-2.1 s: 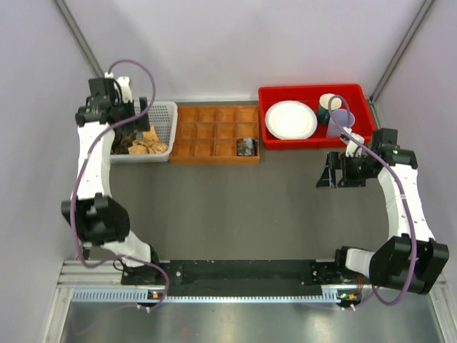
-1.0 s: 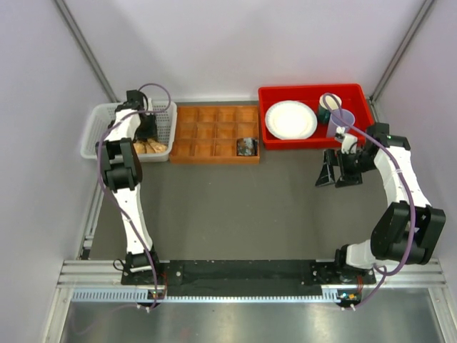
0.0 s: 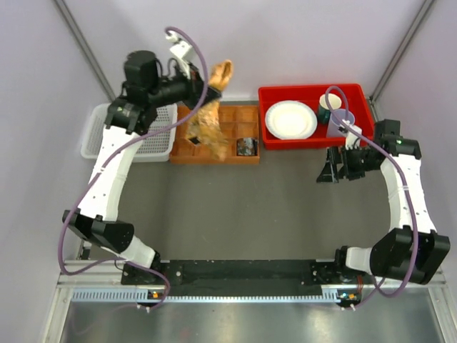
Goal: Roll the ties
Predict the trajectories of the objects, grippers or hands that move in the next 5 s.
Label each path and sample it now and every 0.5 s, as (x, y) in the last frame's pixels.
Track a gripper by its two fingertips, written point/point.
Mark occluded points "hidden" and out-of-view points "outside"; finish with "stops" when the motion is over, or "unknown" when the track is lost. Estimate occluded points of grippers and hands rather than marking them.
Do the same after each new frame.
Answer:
orange patterned tie: (209, 116) (238, 171) (255, 204) (254, 227) (256, 228) (256, 228) (256, 228) (256, 228) (255, 229) (254, 230) (261, 223)
robot's left gripper: (220, 93)/(220, 93) (252, 163)/(252, 163) (270, 201)/(270, 202) (267, 223)/(263, 240) (207, 188)/(207, 211) (211, 200)/(207, 221) (212, 198)/(208, 219) (212, 198)/(208, 218) (209, 199)/(207, 218) (209, 201)/(207, 218) (217, 206)/(214, 223)
robot's right gripper: (318, 180)/(336, 177) (320, 193)/(338, 184) (328, 199)/(350, 188) (329, 193)/(349, 185) (293, 193)/(309, 183) (258, 198)/(275, 194) (251, 206)/(271, 202) (258, 203)/(278, 200) (247, 204)/(265, 204) (249, 206)/(255, 206) (270, 198)/(270, 198)

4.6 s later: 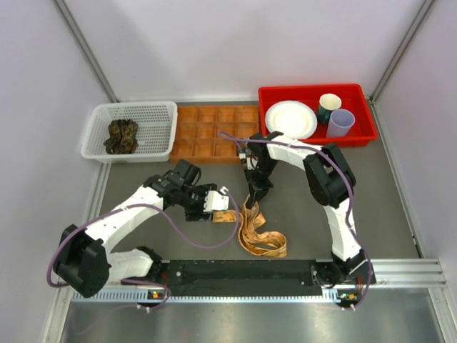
orange patterned tie: (254, 230) (264, 220) (273, 211) (278, 210) (273, 217) (271, 219) (272, 221) (273, 222) (275, 225) stops
robot's left gripper: (209, 202)/(207, 219) (222, 207)/(219, 223) (208, 185)/(208, 185) (186, 225)/(186, 225) (186, 204)/(186, 224) (202, 211)/(203, 223) (205, 213)/(206, 224) (205, 218)/(205, 218) (197, 246)/(197, 246) (196, 231)/(192, 241) (200, 238)/(196, 248)
robot's right gripper: (252, 206)/(252, 206) (285, 189)/(285, 189) (339, 178)/(339, 178) (348, 208)/(348, 208) (348, 192)/(365, 182) (289, 182)/(298, 173) (270, 193)/(273, 188) (297, 194)/(297, 194) (325, 228)/(325, 228) (343, 225)/(349, 221) (342, 224)/(349, 221)

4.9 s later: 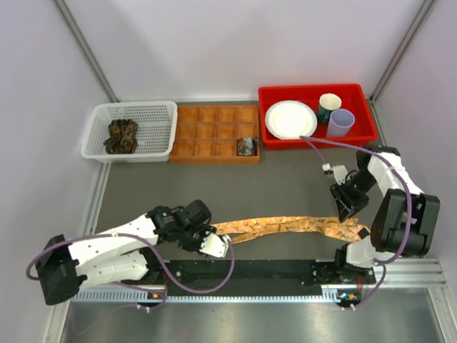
orange patterned tie: (277, 228) (277, 228) (277, 228) (277, 226) (277, 226) (276, 226) (276, 224) (281, 216) (289, 204) (294, 197) (294, 196)
robot's left gripper: (200, 235)/(196, 246) (200, 242)/(194, 252) (198, 242)/(198, 242) (194, 221)/(194, 221) (201, 210)/(199, 237) (189, 213)/(192, 238) (187, 210)/(190, 234) (193, 222)/(192, 240) (199, 203)/(199, 210) (205, 195)/(205, 199) (205, 194)/(206, 199)
robot's right gripper: (342, 221)/(348, 218) (343, 228)/(346, 226) (344, 229)/(346, 228) (347, 228)/(348, 228) (345, 223)/(351, 221) (355, 227)/(366, 223) (358, 225)/(358, 225) (360, 206)/(360, 206) (368, 190)/(368, 190) (376, 191)/(376, 191) (376, 190)/(376, 190)

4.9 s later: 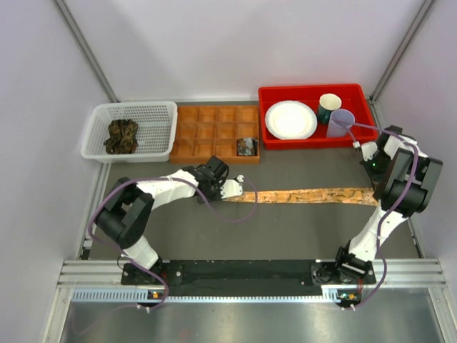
robot's left gripper: (205, 194)/(206, 199) (209, 199)/(209, 202) (209, 200)/(210, 204) (206, 190)/(210, 203) (207, 156)/(219, 180) (184, 167)/(190, 185) (188, 184)/(188, 193) (201, 187)/(201, 191) (203, 191)/(203, 194) (203, 192)/(203, 194) (202, 189)/(201, 198)
robot's right gripper: (376, 190)/(376, 190) (377, 189)/(377, 189) (378, 187)/(378, 187) (378, 186)/(380, 186) (373, 143)/(400, 134) (268, 164)/(280, 157) (244, 184)/(244, 184) (232, 180)/(234, 180) (213, 195)/(218, 196) (207, 191)/(212, 192) (212, 193)/(212, 193)

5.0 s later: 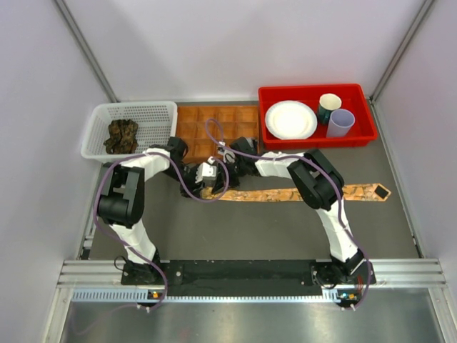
robot's left gripper: (202, 189)/(201, 198) (200, 186)/(198, 199) (202, 192)/(201, 196) (215, 193)/(214, 197) (212, 193)/(211, 195) (212, 193)/(211, 195) (212, 193)/(211, 195) (210, 183)/(207, 200) (217, 184)/(213, 201) (215, 193)/(214, 198) (214, 191)/(211, 203)
robot's right gripper: (212, 193)/(212, 193) (213, 193)/(213, 193) (213, 194)/(213, 194) (213, 194)/(213, 194) (215, 196)/(217, 196) (214, 195)/(218, 195) (215, 193)/(215, 193) (219, 192)/(219, 192) (218, 192)/(218, 192) (219, 192)/(219, 192) (223, 194)/(223, 194)

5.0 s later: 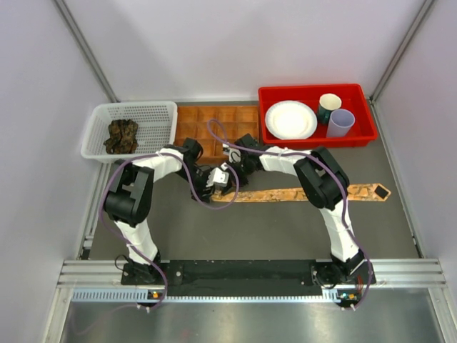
robot's left gripper: (214, 191)/(211, 203) (209, 189)/(207, 199) (211, 192)/(210, 198) (223, 192)/(222, 199) (220, 194)/(219, 199) (220, 194)/(219, 199) (220, 195)/(219, 199) (216, 190)/(215, 202) (219, 187)/(217, 204) (220, 195)/(219, 200) (213, 188)/(213, 203)

